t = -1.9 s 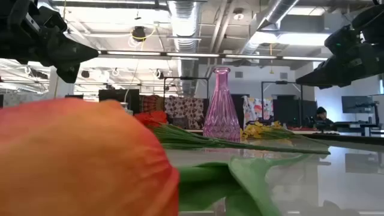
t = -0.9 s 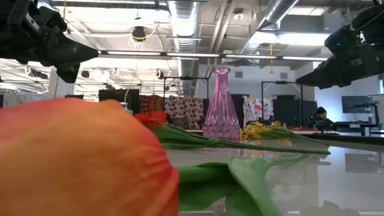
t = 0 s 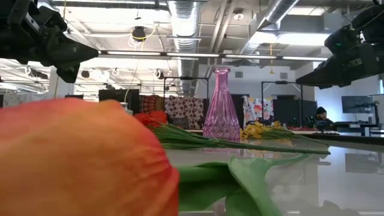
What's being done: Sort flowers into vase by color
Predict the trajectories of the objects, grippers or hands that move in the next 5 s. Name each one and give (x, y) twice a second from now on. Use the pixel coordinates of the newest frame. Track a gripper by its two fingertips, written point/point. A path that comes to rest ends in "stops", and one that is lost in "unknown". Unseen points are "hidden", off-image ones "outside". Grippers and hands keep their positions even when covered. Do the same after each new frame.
red flower bunch: (183, 134) (183, 134) (183, 134) (183, 134) (183, 134) (183, 134) (183, 134) (183, 134) (159, 92) (197, 35) (205, 21)
robot's left gripper: (96, 54)/(96, 54) (96, 52)/(96, 52) (101, 56)/(101, 56) (106, 54)/(106, 54) (110, 62)/(110, 62) (98, 63)/(98, 63) (93, 47)/(83, 40) (95, 49)/(80, 39) (96, 52)/(81, 41) (102, 58)/(90, 49) (102, 60)/(90, 51)
robot's right gripper: (297, 82)/(296, 83) (297, 82)/(296, 83) (293, 64)/(292, 65) (286, 24)/(285, 26) (252, 35)/(252, 38) (236, 6)/(233, 17) (235, 97)/(236, 107) (227, 151)/(236, 149) (227, 136)/(227, 136) (194, 4)/(195, 4) (209, 5)/(209, 6)

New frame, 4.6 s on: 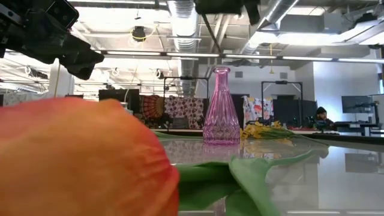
red flower bunch: (208, 24) (205, 21) (202, 18) (204, 19) (223, 37) stops
robot's left gripper: (102, 58)/(90, 49) (101, 61)/(90, 53) (99, 69)/(87, 61) (98, 72)/(86, 63) (97, 73)/(86, 64) (98, 72)/(87, 63) (92, 82)/(82, 72) (78, 83)/(62, 74) (74, 92)/(59, 85) (75, 92)/(59, 85) (81, 97)/(67, 92)
robot's right gripper: (200, 8)/(200, 9) (207, 13)/(207, 13) (207, 33)/(208, 33) (212, 31)/(217, 35) (247, 7)/(248, 24) outside outside outside outside outside (5, 142)/(11, 141)

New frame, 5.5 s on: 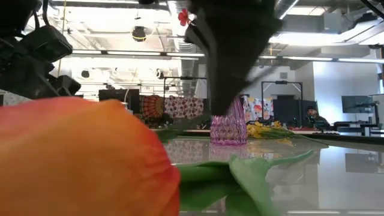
red flower bunch: (159, 132) (156, 137) (153, 142) (153, 142) (136, 120) (66, 35) hidden hidden (242, 9) (238, 18) (228, 24)
robot's left gripper: (76, 111)/(64, 107) (68, 115)/(56, 111) (75, 105)/(63, 99) (76, 102)/(62, 97) (72, 106)/(59, 101) (73, 106)/(59, 101) (77, 104)/(64, 99) (80, 101)/(68, 97) (80, 101)/(68, 97) (77, 106)/(65, 102) (76, 107)/(65, 103)
robot's right gripper: (227, 110)/(226, 110) (237, 98)/(234, 97) (248, 72)/(241, 78) (171, 120)/(181, 121) (169, 160)/(178, 155) outside outside (283, 0)/(283, 2) outside outside outside

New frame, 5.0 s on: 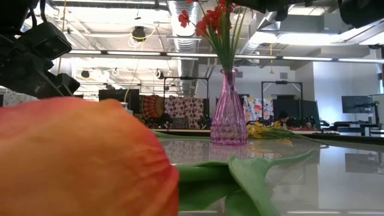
pink glass vase: (229, 112) (229, 112) (229, 113) (229, 113) (230, 113) (233, 112) (236, 112) stops
red flower bunch: (228, 24) (234, 27) (233, 29) (231, 29) (227, 27) (226, 30) (229, 31) (236, 31) (239, 31) stops
robot's right gripper: outside outside outside (230, 1)/(231, 1) (225, 25)/(225, 25) (226, 47)/(227, 47) (225, 49)/(231, 53) (232, 26)/(239, 36) (278, 54)/(282, 73) (273, 3)/(260, 47) (294, 126)/(254, 130)

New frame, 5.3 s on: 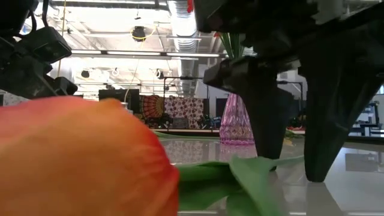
orange tulip: (123, 166) (117, 31) (234, 22) (287, 20) (276, 25) (263, 28) (258, 28) (252, 27) (247, 27) (244, 28) (241, 28)
robot's right gripper: (313, 181)/(269, 172) (269, 89)/(268, 89) outside outside (277, 13)/(277, 13) (262, 17)/(262, 17) (260, 10)/(261, 10) (259, 10)/(259, 11) (251, 19)/(251, 19) (247, 26)/(247, 27) (245, 41)/(245, 41)

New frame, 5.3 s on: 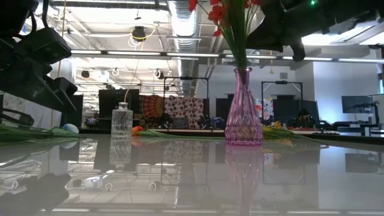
pink glass vase: (244, 112) (240, 111) (236, 111) stops
orange tulip: (164, 134) (164, 134) (164, 134) (164, 134) (164, 134) (164, 134) (164, 134) (170, 134) (196, 134) (221, 134) (237, 134)
robot's left gripper: (73, 112)/(62, 108) (73, 112)/(62, 108) (73, 113)/(62, 109) (77, 113)/(67, 110) (81, 111)/(73, 109) (87, 109)/(80, 109) (76, 119)/(68, 117) (76, 118)/(68, 116) (78, 116)/(69, 114) (72, 118)/(63, 115) (77, 116)/(67, 113)
robot's right gripper: (242, 45)/(242, 45) (237, 42)/(239, 45) (239, 29)/(242, 32) (275, 64)/(277, 68) (257, 88)/(261, 90) (205, 113)/(208, 116) (186, 125)/(188, 126) (214, 139)/(217, 138) (226, 142)/(226, 142) (269, 126)/(269, 126) (347, 127)/(347, 127)

